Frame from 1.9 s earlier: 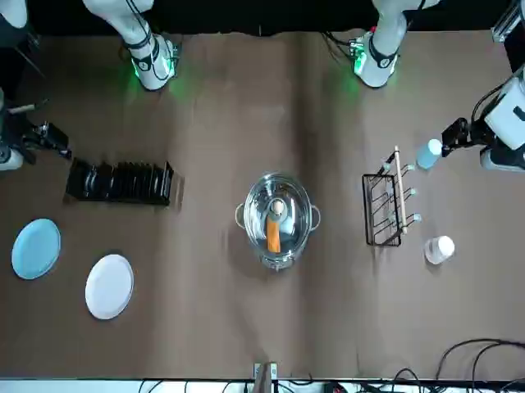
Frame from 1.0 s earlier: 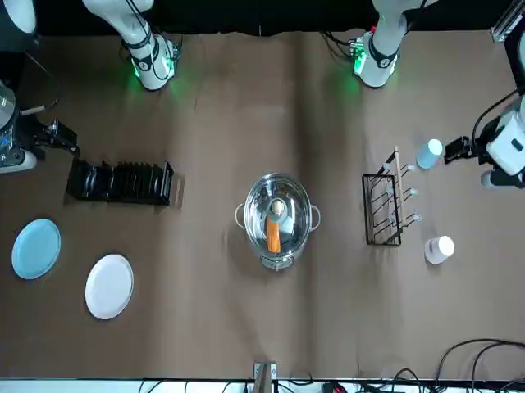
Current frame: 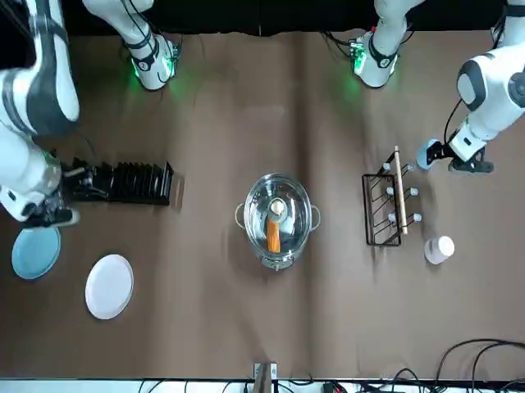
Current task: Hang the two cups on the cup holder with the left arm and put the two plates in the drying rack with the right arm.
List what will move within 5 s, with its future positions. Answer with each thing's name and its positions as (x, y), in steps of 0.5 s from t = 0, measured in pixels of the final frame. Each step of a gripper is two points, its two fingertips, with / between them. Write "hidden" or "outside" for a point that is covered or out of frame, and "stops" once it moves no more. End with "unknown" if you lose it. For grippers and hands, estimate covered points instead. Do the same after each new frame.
light blue cup: (429, 154) (429, 154) (429, 154) (429, 154) (429, 154) (437, 161) (446, 169) (452, 176) (442, 175) (432, 173) (426, 174)
light blue plate: (36, 249) (36, 249) (36, 249) (36, 249) (36, 249) (36, 249) (36, 249) (38, 249) (45, 250) (41, 242) (36, 222)
left gripper: (108, 188)/(105, 196) (105, 224)/(102, 233) (102, 260)/(99, 269) (61, 263)/(59, 273) (30, 246)/(27, 255) (26, 241)/(24, 249) (27, 238)/(25, 244) (28, 236)/(26, 241) (29, 239)/(27, 244) (17, 234)/(15, 238) (10, 218)/(8, 222)
right gripper: (427, 153)/(429, 164) (424, 152)/(427, 163) (421, 151)/(424, 161) (419, 148)/(422, 158) (420, 147)/(424, 155) (427, 153)/(431, 161) (436, 160)/(440, 168) (441, 166)/(444, 174) (430, 164)/(433, 172) (421, 160)/(424, 169) (415, 161)/(418, 170)

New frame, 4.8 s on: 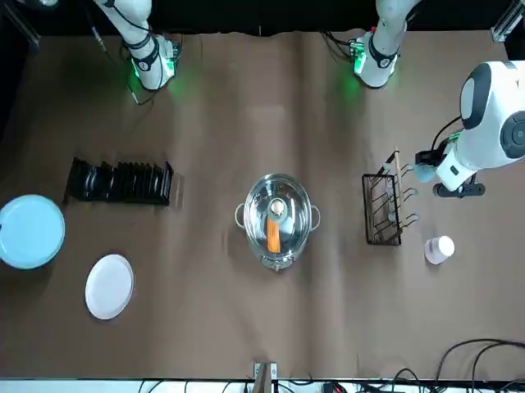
light blue cup: (427, 170) (425, 179) (424, 189) (423, 188) (420, 189) (418, 192) (417, 192) (410, 199) stops
light blue plate: (30, 232) (44, 208) (57, 183) (65, 178) (74, 178) (79, 178) (84, 177) stops
left gripper: (2, 226)/(0, 230) (22, 205)/(20, 209) (42, 184)/(40, 189) (53, 178)/(52, 183) (60, 180)/(58, 185) (65, 183)/(64, 188) (70, 185)/(68, 190) (71, 185)/(69, 191) (79, 190)/(77, 198) (91, 217)/(88, 227) (99, 252)/(95, 261)
right gripper: (416, 157)/(419, 165) (414, 168)/(417, 176) (412, 179)/(415, 187) (411, 185)/(415, 194) (409, 189)/(413, 197) (406, 192)/(410, 200) (405, 193)/(409, 201) (408, 200)/(412, 208) (422, 203)/(424, 213) (427, 228)/(430, 237) (429, 237)/(432, 247)

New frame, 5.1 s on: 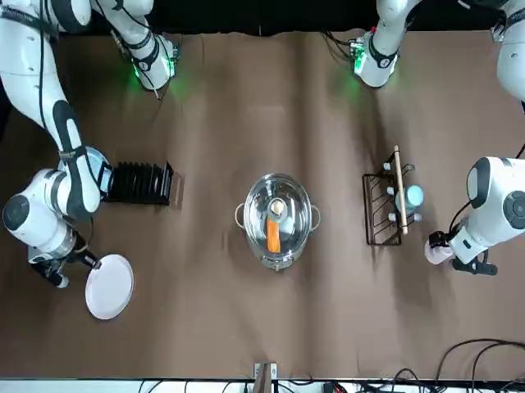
white cup: (439, 250) (438, 250) (438, 250) (440, 253) (445, 244) (442, 236) (430, 233) (424, 230) (423, 224) (423, 215) (421, 214)
white plate: (109, 287) (109, 286) (109, 286) (107, 285) (95, 254) (84, 222) (77, 198) (79, 181) (91, 176) (98, 175) (101, 175)
left gripper: (101, 262)/(96, 269) (98, 269)/(94, 275) (95, 275)/(91, 280) (92, 269)/(88, 275) (76, 242)/(74, 248) (64, 215)/(62, 221) (59, 195)/(57, 201) (62, 183)/(61, 188) (76, 182)/(74, 187) (84, 183)/(82, 187) (88, 184)/(86, 189)
right gripper: (429, 238)/(432, 248) (428, 239)/(431, 249) (427, 241)/(431, 251) (429, 244)/(433, 254) (435, 240)/(439, 249) (433, 237)/(437, 245) (422, 235)/(427, 244) (416, 233)/(421, 242) (415, 228)/(421, 239) (417, 219)/(423, 231) (415, 219)/(420, 231)

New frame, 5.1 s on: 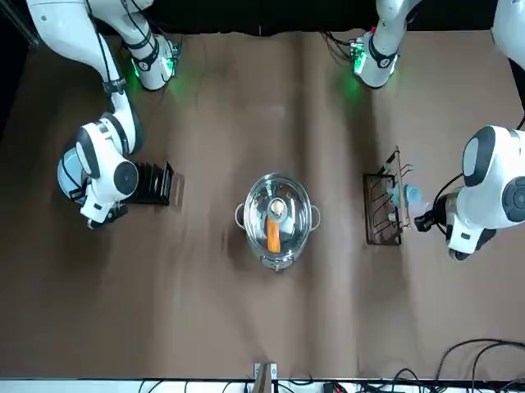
left gripper: (89, 185)/(87, 190) (90, 186)/(88, 192) (100, 187)/(98, 195) (113, 189)/(111, 198) (114, 188)/(111, 197) (100, 159)/(98, 169) (113, 153)/(112, 161) (102, 133)/(100, 140) (95, 121)/(92, 127) (90, 113)/(86, 119) (80, 116)/(77, 122)
right gripper: (414, 219)/(419, 231) (413, 223)/(419, 234) (415, 225)/(421, 236) (417, 227)/(423, 237) (413, 227)/(419, 237) (412, 227)/(417, 237) (410, 229)/(416, 239) (406, 233)/(412, 242) (405, 233)/(411, 243) (406, 238)/(411, 247) (412, 240)/(418, 249)

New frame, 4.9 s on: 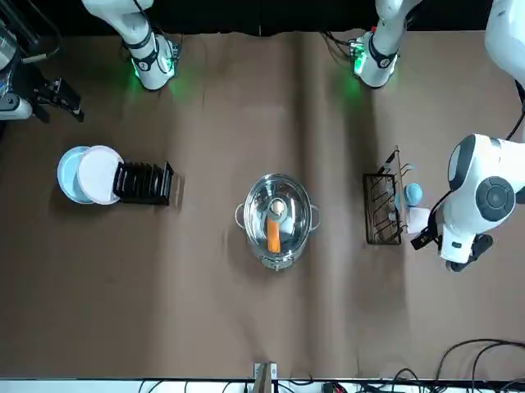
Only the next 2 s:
left gripper: (84, 115)/(80, 121) (72, 117)/(68, 123) (63, 115)/(60, 120) (69, 116)/(66, 121) (74, 116)/(71, 122)
right gripper: (410, 241)/(416, 250) (419, 235)/(423, 244) (422, 210)/(424, 219) (430, 192)/(432, 204) (436, 177)/(438, 190)

